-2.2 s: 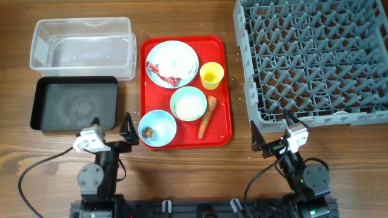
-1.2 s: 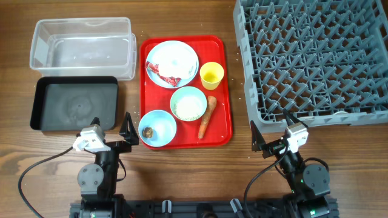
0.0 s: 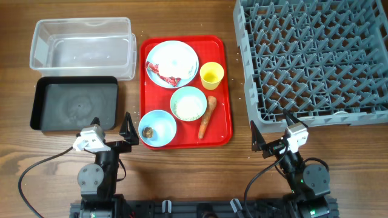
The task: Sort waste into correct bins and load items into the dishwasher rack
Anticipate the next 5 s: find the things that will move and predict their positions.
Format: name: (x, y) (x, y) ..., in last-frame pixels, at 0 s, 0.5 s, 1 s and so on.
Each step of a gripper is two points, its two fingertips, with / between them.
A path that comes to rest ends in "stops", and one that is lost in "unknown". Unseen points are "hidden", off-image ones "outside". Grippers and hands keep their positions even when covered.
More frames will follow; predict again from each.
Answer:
robot's left gripper: (98, 118)/(127, 114) (98, 118)/(127, 114) (98, 118)/(127, 114) (98, 118)/(127, 114) (98, 118)/(127, 114) (98, 118)/(127, 114) (98, 118)/(127, 114) (98, 118)/(127, 114) (101, 114)/(129, 112) (88, 92)/(121, 88) (95, 62)/(128, 52)
robot's right gripper: (252, 122)/(283, 110) (252, 122)/(283, 110) (252, 122)/(283, 110) (252, 122)/(283, 110) (252, 122)/(283, 110) (252, 122)/(283, 110) (252, 122)/(283, 110) (252, 122)/(283, 110) (256, 119)/(288, 105) (264, 98)/(304, 78) (238, 59)/(271, 39)

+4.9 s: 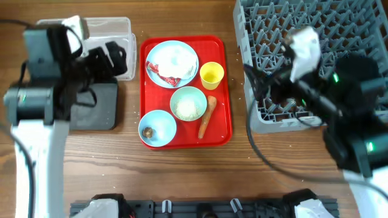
red wrapper: (163, 74) (163, 74) (163, 74) (163, 74) (163, 74) (162, 69) (142, 45) (78, 43) (71, 54) stops
twisted white napkin: (170, 65) (170, 65) (170, 65) (170, 65) (170, 66) (168, 61) (159, 39) hidden hidden hidden (89, 50)
robot's left gripper: (90, 62)/(124, 52) (115, 71)/(143, 60) (143, 52)/(171, 46) (161, 69)/(187, 63) (167, 67)/(177, 65) (165, 61)/(165, 61) (141, 23)/(141, 23) (73, 32)/(83, 25) (89, 20)/(115, 11) (169, 47)/(193, 54) (172, 62)/(190, 68)
robot's right gripper: (245, 66)/(280, 45) (219, 59)/(246, 54) (232, 66)/(262, 65) (256, 68)/(288, 70) (256, 69)/(288, 72) (256, 68)/(289, 70) (256, 68)/(289, 70) (256, 67)/(288, 70) (256, 68)/(288, 71) (256, 71)/(288, 74) (256, 72)/(288, 74)

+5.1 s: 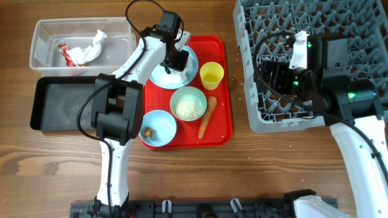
crumpled white napkin: (179, 68) (163, 58) hidden hidden (78, 53) (78, 53) hidden hidden hidden (78, 53) (78, 53)
light blue bowl: (158, 128) (158, 128) (158, 128) (158, 128) (158, 128) (158, 128) (139, 115) (120, 102) (100, 94) (78, 94) (67, 93)
brown food scrap: (147, 132) (147, 132) (147, 132) (147, 132) (147, 132) hidden hidden hidden (101, 101) (80, 102) (63, 112)
robot's left gripper: (177, 64)/(185, 66) (170, 58)/(170, 58) (102, 13)/(102, 13) (81, 31)/(107, 27) (142, 86)/(167, 86) (172, 128)/(192, 131) (175, 136)/(175, 136) (173, 108)/(173, 108) (104, 83)/(104, 83) (80, 87)/(80, 87) (62, 80)/(62, 80)

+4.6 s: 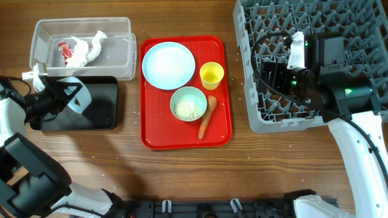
light blue bowl: (74, 94) (65, 92) (66, 93) (107, 101) (143, 112) (156, 128) stops
brown food scrap: (76, 102) (60, 114) (47, 124) stops
robot's left gripper: (81, 86)/(81, 86) (58, 81)/(58, 81) (63, 78)/(63, 78) (135, 81)/(135, 81) (163, 114)/(163, 114) (172, 135)/(173, 135) (170, 121)/(184, 125) (186, 111)/(198, 124) (193, 112)/(193, 112) (197, 95)/(197, 95) (133, 87)/(133, 87)

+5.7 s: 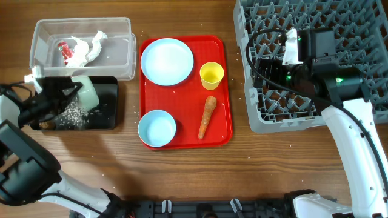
green bowl: (85, 93) (81, 91) (77, 90) (78, 91) (117, 80) (139, 63) (166, 86) (181, 95) stops
robot's left gripper: (82, 85)/(82, 85) (62, 78)/(62, 78) (63, 78)/(63, 78) (65, 82)/(65, 82) (113, 75)/(113, 75) (137, 62)/(137, 62) (189, 84)/(189, 84) (185, 92)/(190, 94) (186, 93)/(200, 99) (200, 109)/(218, 119) (204, 113)/(219, 125)
robot's right gripper: (252, 72)/(283, 74) (252, 72)/(283, 74) (252, 72)/(283, 74) (252, 72)/(283, 74) (252, 72)/(283, 74) (252, 72)/(283, 74) (252, 72)/(283, 74) (252, 70)/(283, 73) (252, 70)/(283, 73) (245, 74)/(275, 75) (245, 74)/(275, 75)

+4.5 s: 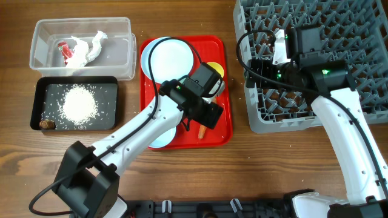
carrot: (207, 116) (207, 116) (205, 115) (179, 100) hidden (84, 103) (90, 105) stops
robot's left gripper: (200, 109)/(218, 119) (204, 113)/(219, 125) (208, 118)/(209, 119) (212, 105)/(213, 107) (97, 86)/(100, 85) (84, 106)/(86, 104) (79, 114)/(91, 98) (129, 86)/(148, 78) (145, 88)/(167, 83) (144, 88)/(171, 82) (146, 77)/(173, 72)
robot's right gripper: (245, 74)/(275, 75) (245, 74)/(275, 75) (245, 74)/(275, 75) (245, 73)/(275, 74) (245, 72)/(275, 74) (244, 72)/(275, 74) (243, 66)/(273, 68) (236, 63)/(265, 62) (212, 69)/(239, 65) (211, 72)/(232, 73) (213, 71)/(230, 73)

